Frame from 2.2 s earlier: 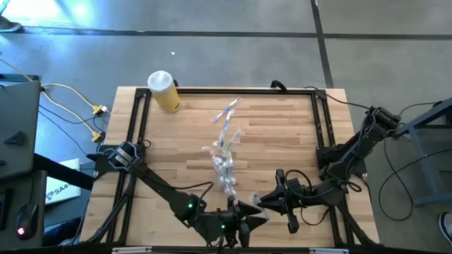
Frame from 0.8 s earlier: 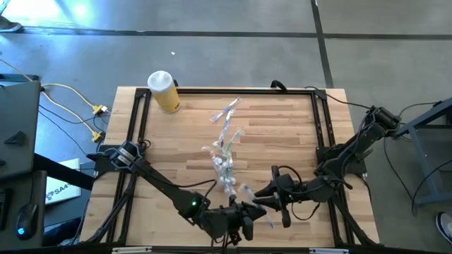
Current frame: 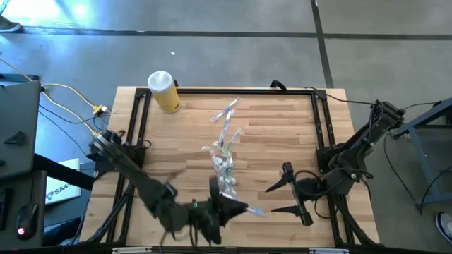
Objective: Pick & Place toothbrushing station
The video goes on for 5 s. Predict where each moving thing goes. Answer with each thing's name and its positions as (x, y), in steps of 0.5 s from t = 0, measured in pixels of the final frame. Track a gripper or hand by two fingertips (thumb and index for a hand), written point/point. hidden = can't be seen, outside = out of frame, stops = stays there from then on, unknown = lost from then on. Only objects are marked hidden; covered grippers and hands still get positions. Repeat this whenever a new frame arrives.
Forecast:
wrapped toothbrush with blue head: (242, 204) (253, 190) (257, 183) (259, 181) (264, 173) (277, 149) (257, 148) (246, 147) (236, 144) (232, 142) (231, 143)
robot's left gripper: (250, 206)/(250, 206) (260, 189)/(259, 189) (262, 183)/(262, 183) (263, 178)/(263, 178) (263, 171)/(263, 184) (251, 143)/(254, 155) (228, 113)/(233, 124) (207, 91)/(212, 100) stops
robot's right gripper: (271, 210)/(265, 193) (264, 196)/(263, 179) (266, 200)/(265, 183) (261, 186)/(261, 184) (266, 183)/(266, 183) (277, 154)/(277, 153) (258, 152)/(258, 152) (237, 150)/(237, 149) (235, 144)/(234, 144) (232, 139)/(232, 139) (232, 142)/(231, 141)

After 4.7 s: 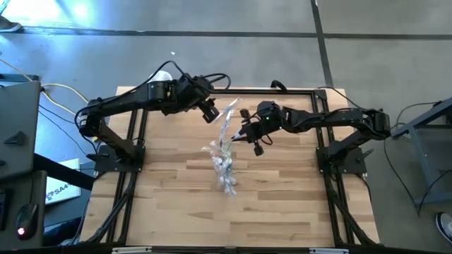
human hand: outside outside outside outside outside outside outside outside (301, 250)/(298, 244) (282, 234)/(275, 221) (263, 232)/(251, 219)
robot's left gripper: (208, 90)/(214, 98) (208, 90)/(215, 97) (208, 90)/(215, 97) (208, 90)/(215, 97) (211, 92)/(217, 100) (214, 95)/(220, 103) (211, 96)/(217, 105) (199, 100)/(204, 108) (200, 102)/(204, 111) (205, 120)/(209, 129) (206, 134)/(210, 144)
robot's right gripper: (232, 139)/(232, 139) (231, 144)/(231, 143) (231, 145)/(231, 145) (232, 147)/(232, 147) (230, 150)/(230, 150) (230, 152)/(229, 150) (233, 151)/(230, 142) (256, 120)/(258, 106) (256, 88)/(260, 77) (237, 91)/(239, 81) (232, 101)/(231, 92)

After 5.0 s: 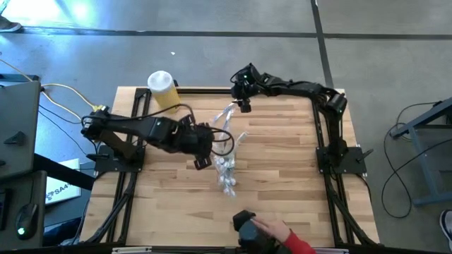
wrapped white toothbrush: (226, 110) (226, 110) (226, 110) (226, 110) (226, 110) (225, 111) (224, 111) (222, 111) (225, 105) (230, 94) (233, 106)
human hand: (263, 232)/(251, 219) (264, 234)/(252, 223) (262, 233)/(252, 222) (260, 231)/(250, 218) (260, 231)/(250, 218) (256, 227)/(246, 214) (256, 226)/(246, 214) (260, 230)/(251, 219) (266, 237)/(258, 224) outside outside
robot's left gripper: (206, 134)/(210, 144) (214, 132)/(219, 141) (222, 131)/(228, 139) (222, 132)/(228, 141) (223, 135)/(229, 144) (225, 136)/(230, 145) (225, 137)/(230, 145) (225, 138)/(230, 146) (226, 140)/(231, 149) (226, 141)/(230, 151) (222, 143)/(226, 153)
robot's right gripper: (232, 101)/(231, 92) (237, 108)/(235, 99) (238, 107)/(236, 98) (238, 110)/(236, 101) (237, 107)/(235, 98) (233, 104)/(231, 96) (237, 108)/(234, 100) (241, 110)/(240, 108) (245, 107)/(245, 107) (248, 94)/(248, 94) (262, 102)/(262, 102)

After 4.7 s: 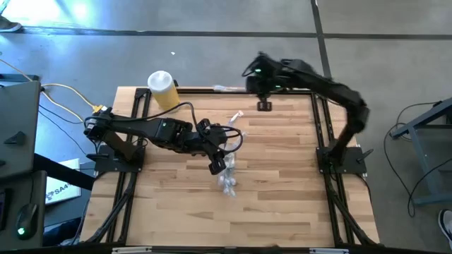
wrapped white toothbrush: (232, 89) (234, 117) (237, 146) (238, 164) (238, 167) (238, 170) (230, 176) (210, 187) (195, 192) (208, 178) (216, 173)
robot's left gripper: (226, 141)/(229, 151) (223, 142)/(226, 152) (236, 150)/(239, 163) (245, 161)/(245, 175) (245, 159)/(246, 173) (251, 160)/(252, 175) (252, 163)/(252, 165) (241, 175)/(241, 176) (209, 192)/(209, 193) (217, 177)/(217, 178) (221, 172)/(221, 173)
robot's right gripper: (254, 92)/(254, 91) (264, 119)/(264, 118) (257, 153)/(257, 153) (250, 158)/(250, 157) (254, 160)/(254, 160) (253, 163)/(253, 162) (253, 167)/(253, 163) (263, 180)/(265, 162) (270, 183)/(272, 164) stops

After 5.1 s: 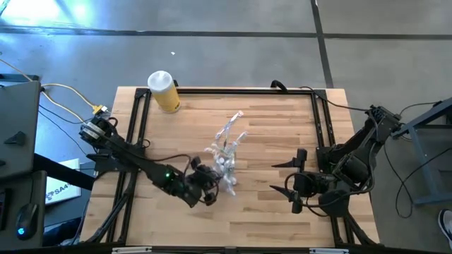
human hand: outside outside outside outside (280, 252)/(276, 245) (264, 251)/(256, 240) (260, 252)/(251, 243) (263, 251)/(255, 239) (264, 253)/(256, 242) (263, 253)/(255, 242) outside
robot's left gripper: (221, 175)/(222, 176) (220, 182)/(220, 182) (218, 182)/(220, 189) (213, 180)/(215, 188) (208, 185)/(209, 194) (206, 181)/(207, 190) (205, 181)/(207, 190) (207, 180)/(209, 189) (207, 180)/(209, 189) (207, 180)/(209, 189) (206, 170)/(208, 180)
robot's right gripper: (270, 185)/(272, 167) (264, 167)/(268, 151) (270, 136)/(276, 123) (271, 111)/(277, 99) (250, 107)/(250, 95) (238, 117)/(237, 106) (237, 122)/(235, 111) (241, 124)/(239, 114) (245, 125)/(243, 117) (243, 123)/(242, 120) (247, 119)/(246, 114)

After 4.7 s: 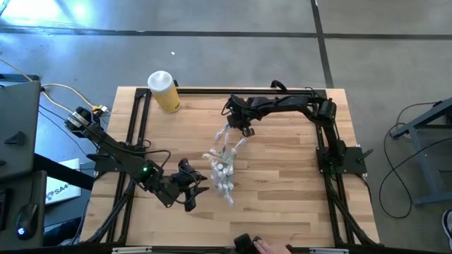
wrapped white and blue toothbrush: (229, 125) (229, 125) (229, 125) (229, 125) (229, 125) (229, 125) (229, 125) (225, 124) (220, 123) hidden (208, 148)
robot's left gripper: (208, 180)/(209, 188) (201, 154)/(203, 164) (217, 105)/(219, 111) (227, 96)/(229, 101) (231, 105)/(235, 113) (234, 110)/(240, 118) (230, 115)/(235, 124) (223, 117)/(228, 122) (221, 122)/(221, 123) (221, 108)/(221, 109) (222, 146)/(222, 147)
robot's right gripper: (244, 121)/(242, 117) (253, 113)/(253, 109) (265, 126)/(265, 123) (275, 147)/(275, 145) (275, 150)/(276, 148) (277, 150)/(277, 148) (277, 150)/(278, 148) (277, 154)/(278, 151) (279, 160)/(279, 158) (281, 165)/(281, 163) (279, 164)/(279, 162)

